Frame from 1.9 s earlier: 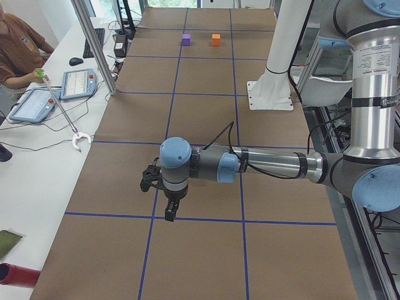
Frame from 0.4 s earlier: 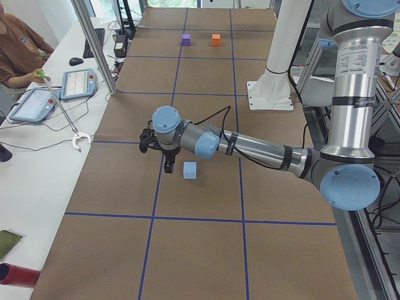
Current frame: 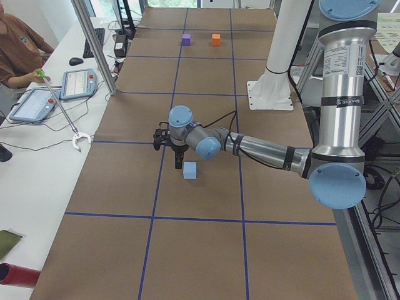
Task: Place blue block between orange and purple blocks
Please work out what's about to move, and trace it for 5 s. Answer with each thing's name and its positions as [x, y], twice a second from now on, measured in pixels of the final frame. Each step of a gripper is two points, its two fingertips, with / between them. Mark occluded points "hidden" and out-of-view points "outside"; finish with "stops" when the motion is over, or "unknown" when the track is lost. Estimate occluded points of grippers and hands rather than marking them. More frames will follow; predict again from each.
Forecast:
light blue block: [190, 170] [190, 170] [190, 170] [190, 168] [190, 167] [187, 137] [186, 100] [188, 94] [190, 93] stops
left gripper: [178, 169]/[179, 162] [183, 171]/[185, 164] [188, 173]/[189, 166] [190, 173]/[191, 166] [193, 173]/[192, 166] [190, 143]/[190, 137] [189, 106]/[188, 101] [190, 100]/[190, 95] [192, 97]/[191, 93] [193, 95]/[192, 90] [183, 99]/[182, 95]

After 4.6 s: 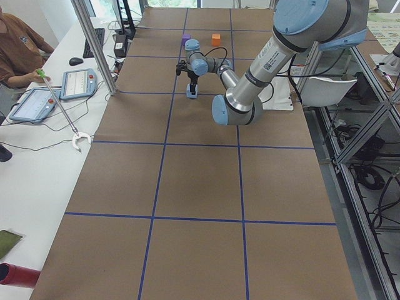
light blue block: [192, 91] [192, 91] [192, 91] [192, 91] [192, 91] [192, 91] [192, 91] [192, 81] [192, 64] [192, 48] [194, 41]
left gripper: [193, 94]/[193, 90] [181, 100]/[180, 96] [169, 106]/[167, 102] [159, 124]/[156, 120] [151, 145]/[147, 141] [147, 155]/[143, 151] [147, 156]/[144, 151] [148, 158]/[144, 153] [148, 161]/[144, 156] [148, 164]/[144, 160] [149, 172]/[146, 167]
right gripper: outside outside [189, 36]/[189, 32] [189, 53]/[189, 50] [189, 76]/[189, 72] [191, 89]/[191, 85] [191, 94]/[191, 89] [191, 85]/[192, 80] [192, 68]/[192, 63] [192, 50]/[192, 46] [194, 43]/[194, 40]

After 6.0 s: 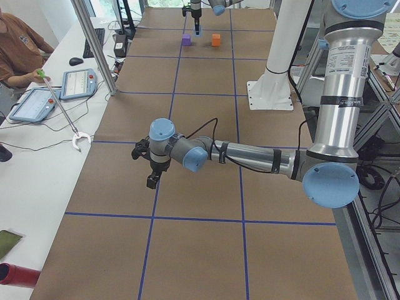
light blue block: [198, 31] [198, 35] [199, 39] [200, 40] stops
left gripper: [152, 189]/[151, 182] [152, 189]/[151, 183] [151, 190]/[151, 183] [151, 190]/[151, 183] [151, 190]/[151, 183] [151, 190]/[151, 183] [151, 190]/[151, 184] [152, 192]/[152, 185] [155, 208]/[158, 200] [159, 224]/[163, 215] [163, 226]/[167, 217]
right gripper: [198, 34]/[198, 31] [198, 38]/[198, 34] [199, 41]/[198, 38] [200, 43]/[199, 40] [201, 43]/[201, 40] [201, 42]/[201, 39] [200, 39]/[200, 35] [199, 24]/[199, 21] outside outside outside

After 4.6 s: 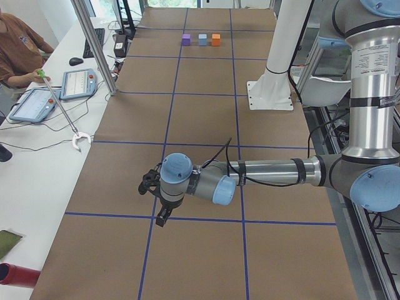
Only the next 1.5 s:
left gripper: [159, 226]/[164, 217] [163, 226]/[167, 217] [166, 225]/[170, 216] [168, 224]/[172, 216]

